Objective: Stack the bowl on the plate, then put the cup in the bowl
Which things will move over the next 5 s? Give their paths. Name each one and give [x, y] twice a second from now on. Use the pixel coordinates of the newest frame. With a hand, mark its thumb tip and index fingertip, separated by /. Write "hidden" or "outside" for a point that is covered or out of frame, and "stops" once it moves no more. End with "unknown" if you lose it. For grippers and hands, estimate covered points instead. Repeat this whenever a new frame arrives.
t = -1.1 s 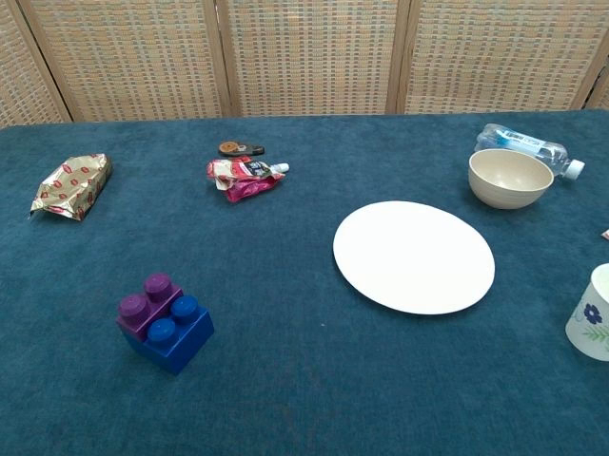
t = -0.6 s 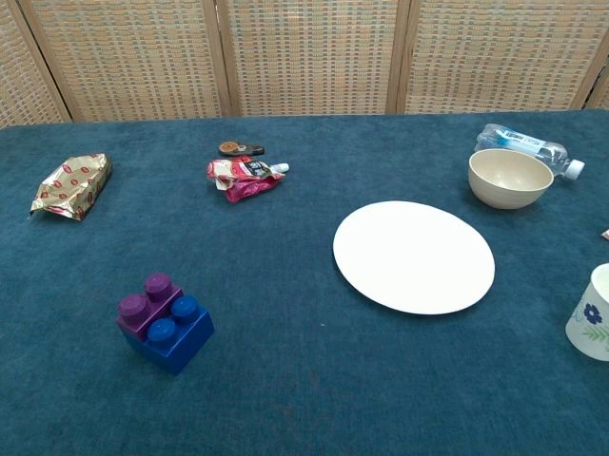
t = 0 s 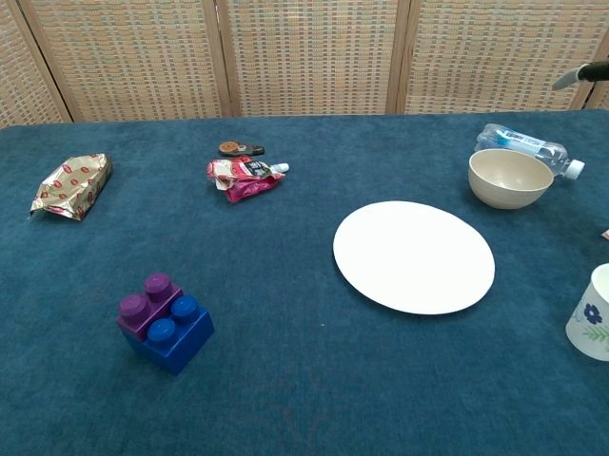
beige bowl: [510, 179] [510, 179] [505, 177] [479, 176] [437, 183] [401, 223] [420, 232] stops
five-fingered robot hand: [607, 157]/[554, 88] [533, 206]/[503, 169] [516, 195]/[508, 183] [504, 187]/[499, 175] [476, 193]/[468, 182] [442, 233]/[434, 226] [482, 250]/[401, 186] [522, 211]/[447, 145] [607, 209]/[575, 187] outside outside

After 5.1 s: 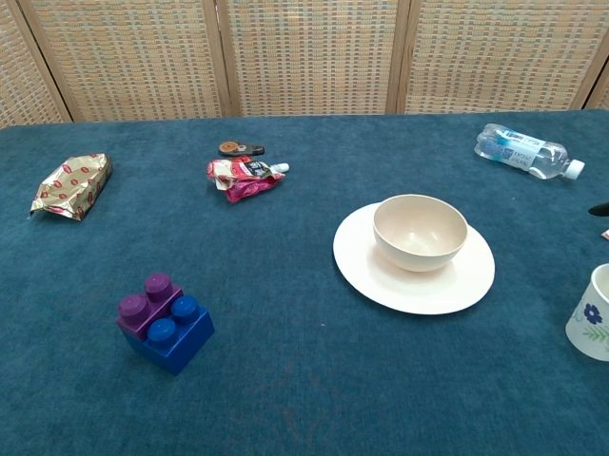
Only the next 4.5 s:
white floral paper cup: [607, 313] [607, 313] [601, 309] [568, 220] [481, 183] [426, 187] [424, 207] [425, 218] [423, 224] [422, 223]
five-fingered robot hand: outside outside outside [607, 209]/[601, 199] [514, 186]/[507, 178] [449, 186]/[444, 179] [447, 207]/[441, 201] [449, 217]/[434, 210] [450, 219]/[419, 209] [476, 210]/[413, 155]

